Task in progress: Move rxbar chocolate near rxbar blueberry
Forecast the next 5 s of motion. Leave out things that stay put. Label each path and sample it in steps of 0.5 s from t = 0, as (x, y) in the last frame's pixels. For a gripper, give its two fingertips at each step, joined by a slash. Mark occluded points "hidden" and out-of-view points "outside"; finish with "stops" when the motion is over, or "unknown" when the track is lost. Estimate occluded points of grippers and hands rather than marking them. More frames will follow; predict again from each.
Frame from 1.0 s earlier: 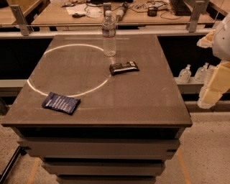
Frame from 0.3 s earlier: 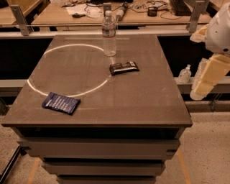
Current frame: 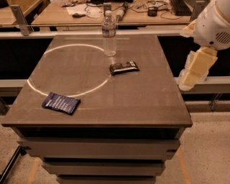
black rxbar chocolate bar: (124, 68) (124, 68) (124, 68) (124, 68) (124, 68) (124, 68) (124, 68) (123, 70) (121, 74) (121, 73) (123, 68)
robot gripper: (184, 88)/(182, 33) (170, 77)/(170, 28) (154, 70)/(157, 28) (144, 70)/(146, 32) (135, 72)/(135, 37) (131, 77)/(130, 44) (129, 81)/(126, 50) (126, 81)/(123, 61) (123, 79)/(121, 67) (122, 77)/(121, 67) (124, 72)/(123, 61)

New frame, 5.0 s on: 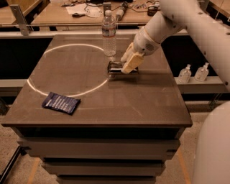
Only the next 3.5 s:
black rxbar chocolate bar: (123, 68) (120, 58) (115, 60) (108, 68) (102, 75) (94, 81) (89, 84) (86, 85)
robot gripper: (124, 72)/(123, 61) (122, 63)/(120, 52) (117, 65)/(114, 53) (110, 72)/(107, 60) (104, 79)/(100, 67) (96, 84)/(92, 72) (91, 88)/(86, 75) (89, 89)/(84, 77)

